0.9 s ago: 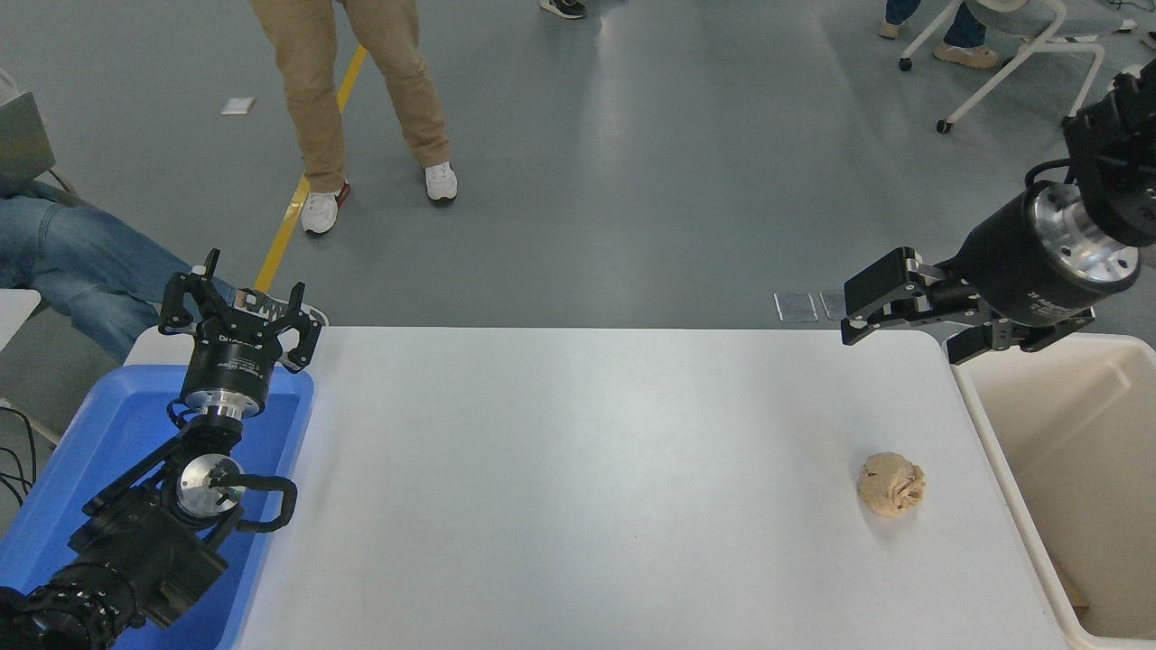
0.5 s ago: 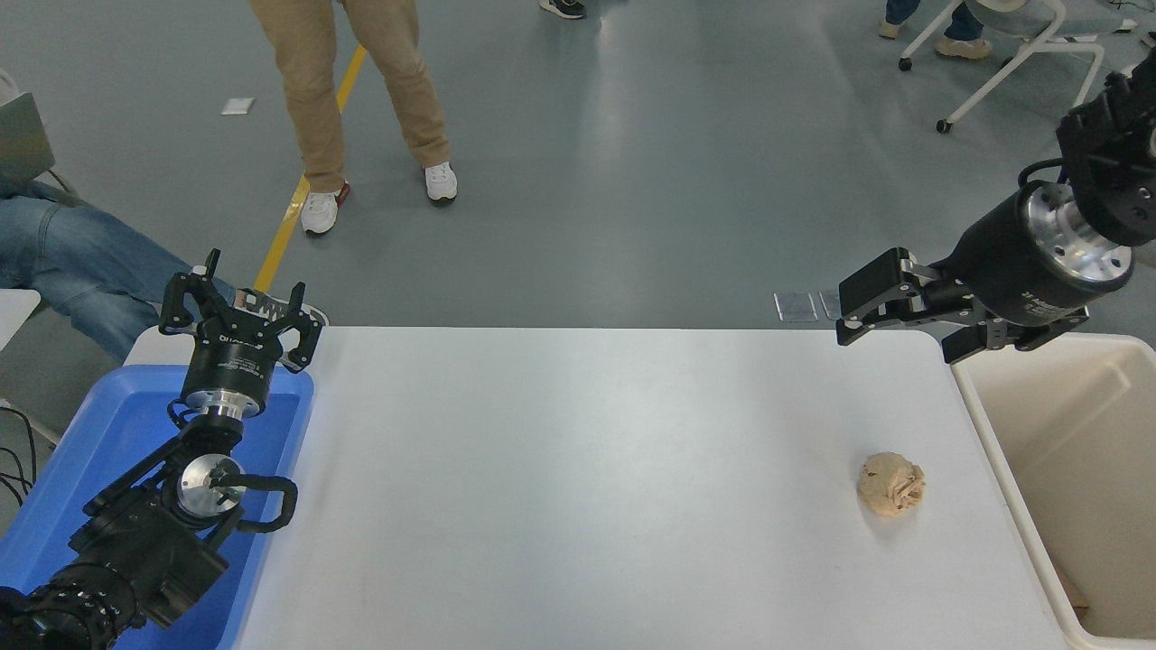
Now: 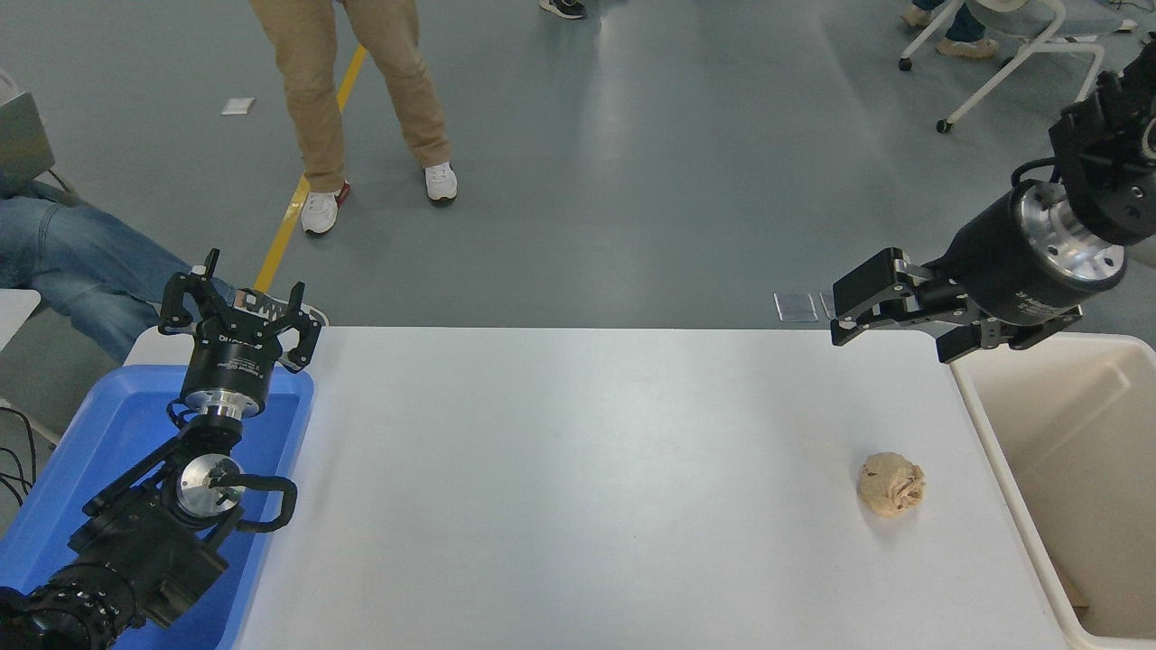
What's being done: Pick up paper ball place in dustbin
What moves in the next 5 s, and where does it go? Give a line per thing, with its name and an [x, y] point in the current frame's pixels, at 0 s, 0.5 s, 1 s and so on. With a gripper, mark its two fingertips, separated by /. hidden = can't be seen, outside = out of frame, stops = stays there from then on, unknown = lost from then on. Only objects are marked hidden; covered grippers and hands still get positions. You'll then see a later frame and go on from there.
crumpled brown paper ball: [890, 484] [890, 484] [890, 484] [890, 484] [890, 484] [890, 484] [890, 484] [891, 485] [893, 488] [911, 463] [930, 352]
robot's right gripper: [838, 330]/[936, 346] [839, 340]/[936, 356] [841, 343]/[935, 363] [848, 318]/[937, 341] [894, 333]/[977, 358] [904, 389]/[978, 419] [894, 426]/[960, 463] [882, 443]/[946, 484] [903, 475]/[903, 475] [914, 455]/[914, 455] [927, 337]/[927, 337]

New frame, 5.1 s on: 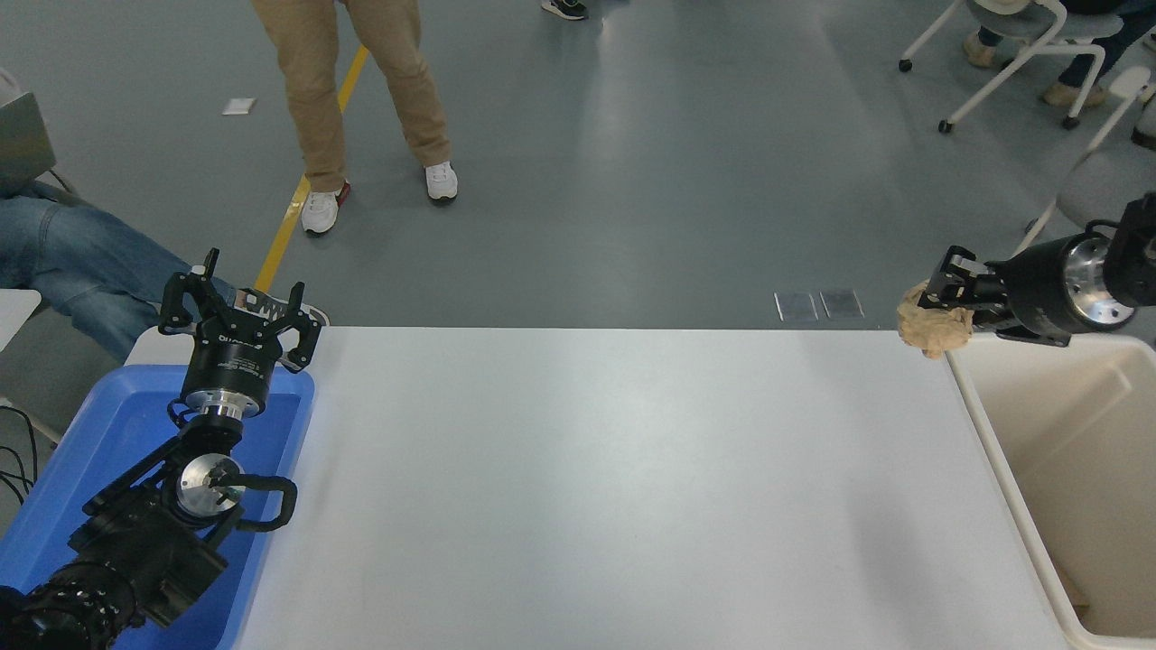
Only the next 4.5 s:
crumpled brown paper ball: [934, 320] [993, 249] [1067, 267] [1127, 338] [1142, 402] hidden hidden hidden hidden hidden
robot's right gripper: [939, 302]/[939, 302] [981, 229]/[981, 229] [1091, 247]/[1091, 247] outside [1150, 381]/outside [1145, 403]/outside [1122, 303]/outside [945, 246]/[1016, 279] [848, 311]/[930, 332] [786, 352]/[877, 364]

